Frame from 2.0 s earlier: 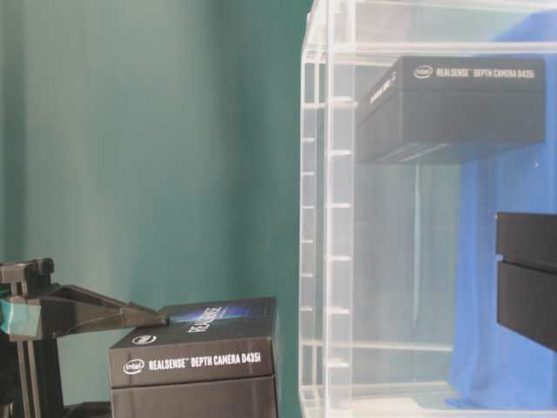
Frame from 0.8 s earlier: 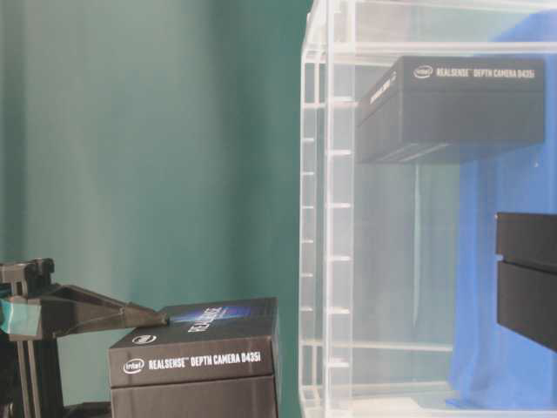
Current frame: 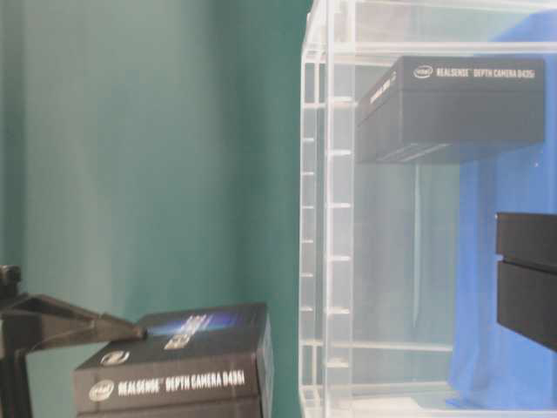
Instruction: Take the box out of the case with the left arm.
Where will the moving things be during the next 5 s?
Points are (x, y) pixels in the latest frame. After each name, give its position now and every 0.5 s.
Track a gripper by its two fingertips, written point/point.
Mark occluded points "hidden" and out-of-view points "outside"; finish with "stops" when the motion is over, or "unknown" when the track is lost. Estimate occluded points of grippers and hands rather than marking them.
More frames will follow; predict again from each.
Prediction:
black RealSense camera box: (183, 380) (191, 411) (235, 416) hidden hidden hidden hidden (522, 415) stops

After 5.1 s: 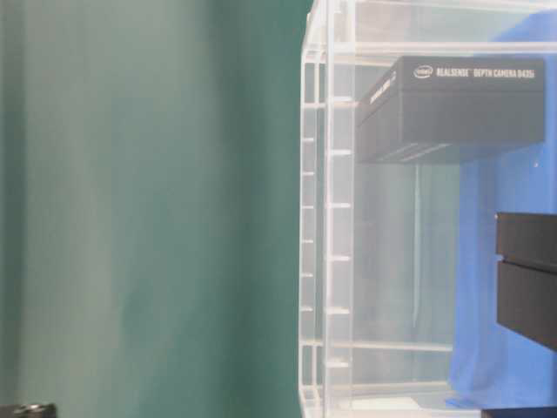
black gripper with teal tape: outside outside outside outside outside outside (189, 286)/(205, 382) (195, 204)/(213, 299) (215, 106)/(238, 197) (271, 56)/(291, 152) (277, 52)/(296, 149)

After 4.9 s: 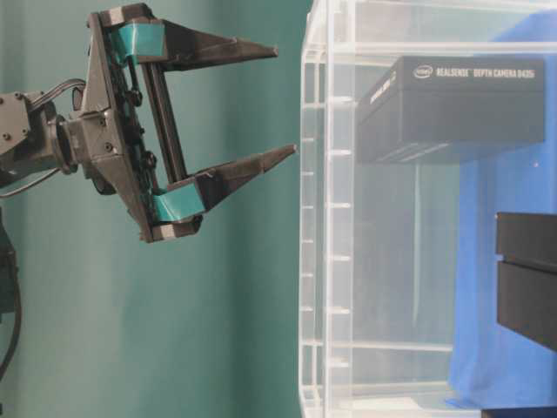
black gripper with teal tape: (277, 51)/(296, 148) (279, 56)/(296, 153) (285, 60)/(300, 157) (293, 64)/(307, 161) (329, 73)/(340, 170) (366, 78)/(377, 171) (385, 75)/(397, 167) (394, 75)/(406, 165) (395, 81)/(407, 160) (396, 85)/(408, 162) (389, 87)/(400, 164)

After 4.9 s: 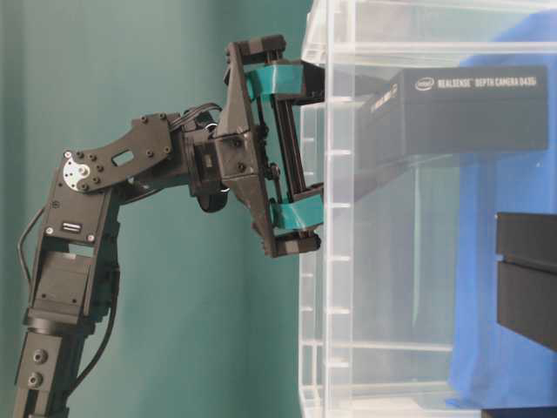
black RealSense camera box: (454, 118) (410, 113) (319, 109) (241, 104) (228, 104) (229, 103) (230, 103) (231, 102) (228, 74) (217, 51) (206, 39)
black gripper with teal tape: (398, 88)/(409, 164) (351, 84)/(363, 163) (267, 81)/(280, 163) (202, 79)/(216, 161) (190, 78)/(205, 160) (190, 77)/(205, 160) (190, 77)/(205, 160) (189, 76)/(204, 160) (178, 45)/(194, 145) (156, 15)/(177, 132) (133, 0)/(161, 125)

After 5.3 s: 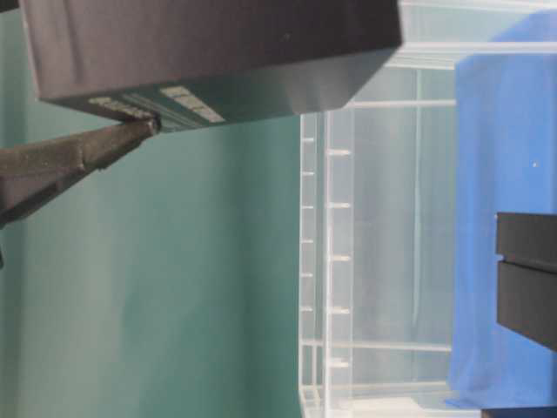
black RealSense camera box: (209, 37) (396, 41) (489, 56) (516, 78) (529, 86) (533, 83) (537, 81) stops
black gripper with teal tape: (131, 0)/(159, 125) (308, 0)/(334, 123) (425, 2)/(448, 132) (497, 4)/(519, 150) (534, 4)/(550, 156) (544, 2)/(553, 154) (555, 0)/(555, 151) (475, 0)/(486, 144) (370, 0)/(396, 136) (265, 0)/(306, 128) (235, 37)/(274, 182)

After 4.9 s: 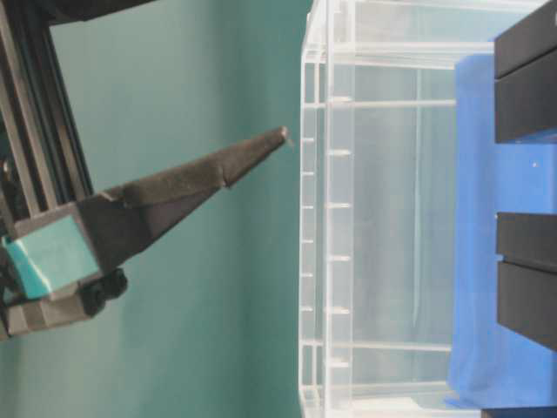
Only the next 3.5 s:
black gripper with teal tape: (245, 0)/(286, 133) (192, 193)/(221, 386) outside outside outside outside outside outside

